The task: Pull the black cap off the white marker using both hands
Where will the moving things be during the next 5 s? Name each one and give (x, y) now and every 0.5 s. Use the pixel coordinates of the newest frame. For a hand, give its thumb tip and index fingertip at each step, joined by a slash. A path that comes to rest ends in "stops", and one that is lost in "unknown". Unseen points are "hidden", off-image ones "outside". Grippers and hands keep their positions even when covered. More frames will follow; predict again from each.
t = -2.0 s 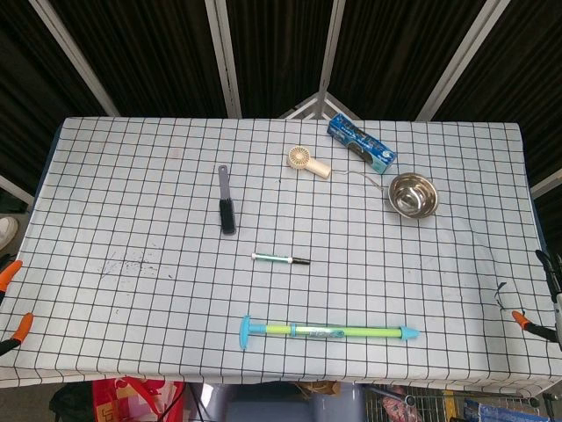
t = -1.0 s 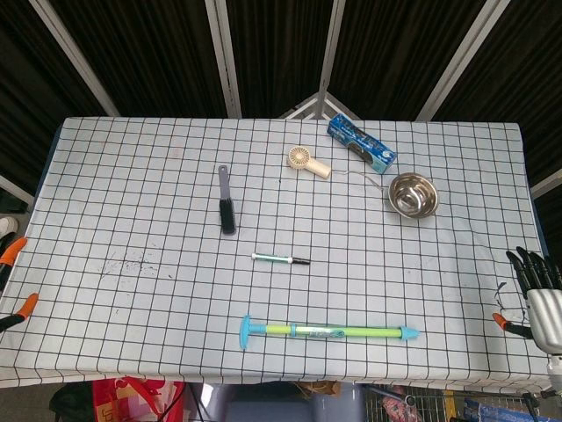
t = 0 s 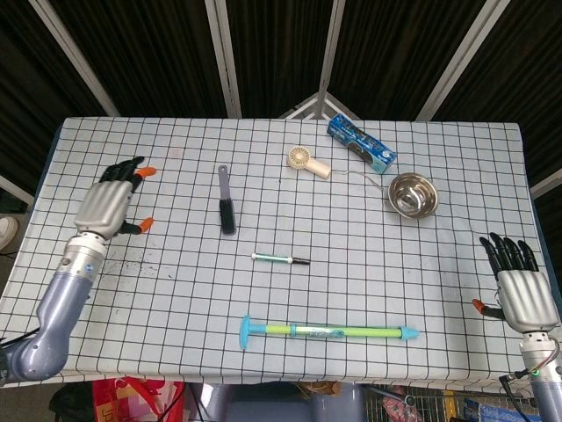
white and green marker: (274, 258) (274, 258) (274, 258) (274, 258) (274, 258) (274, 258) (274, 258) (274, 259) (273, 260) (269, 256) (248, 246)
black marker cap: (301, 261) (301, 261) (301, 261) (301, 261) (301, 261) (301, 261) (301, 261) (301, 262) (300, 265) (296, 260) (277, 249)
left robot hand: (151, 219)/(155, 171) (209, 248)/(224, 203) (235, 261)/(251, 225) (257, 266)/(271, 234) (269, 269)/(278, 245) (270, 268)/(278, 249) (270, 266)/(276, 251) (270, 265)/(275, 254) (270, 264)/(275, 255) (266, 260)/(271, 251) (246, 251)/(249, 241)
right robot hand: (473, 301)/(481, 238) (471, 296)/(479, 234) (471, 297)/(479, 234) (476, 300)/(482, 237) (474, 300)/(480, 239) (474, 303)/(479, 241) (472, 304)/(478, 243) (472, 304)/(477, 245) (472, 305)/(477, 245) (468, 303)/(472, 244) (459, 297)/(460, 237)

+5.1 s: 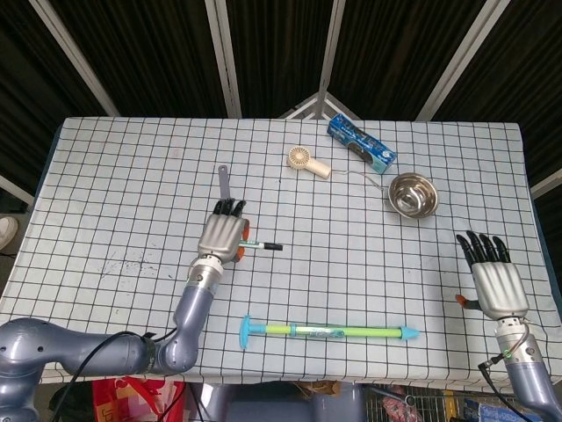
white and green marker: (244, 244) (243, 236) (254, 234) (259, 233) (267, 236) (270, 236) stops
black marker cap: (273, 247) (274, 239) (285, 237) (290, 236) (298, 240) (301, 240) stops
left robot hand: (241, 249)/(245, 239) (240, 240)/(244, 232) (251, 238)/(254, 229) (254, 237)/(258, 228) (262, 240)/(265, 231) stops
right robot hand: (457, 296)/(458, 236) (429, 290)/(429, 230) (396, 283)/(394, 226) (356, 273)/(351, 225) (314, 262)/(311, 224) (299, 258)/(297, 225) (295, 256)/(295, 229) (297, 252)/(298, 231) (300, 249)/(302, 233) (301, 247)/(303, 236) (304, 247)/(306, 238)

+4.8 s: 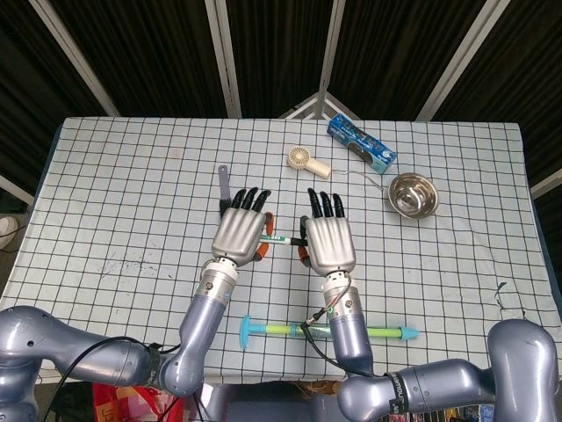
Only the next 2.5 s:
white and green marker: (270, 238) (270, 238) (260, 238) (277, 234) (290, 231) (292, 229)
black marker cap: (300, 243) (307, 243) (329, 248) (315, 237) (306, 231) (306, 231)
left robot hand: (265, 244)/(269, 234) (261, 243)/(265, 234) (249, 242)/(253, 232) (244, 243)/(253, 212) (192, 244)/(201, 197) (120, 244)/(121, 193)
right robot hand: (301, 247)/(303, 237) (308, 247)/(310, 238) (329, 252)/(331, 244) (350, 252)/(354, 214) (399, 254)/(407, 198) (454, 257)/(467, 200)

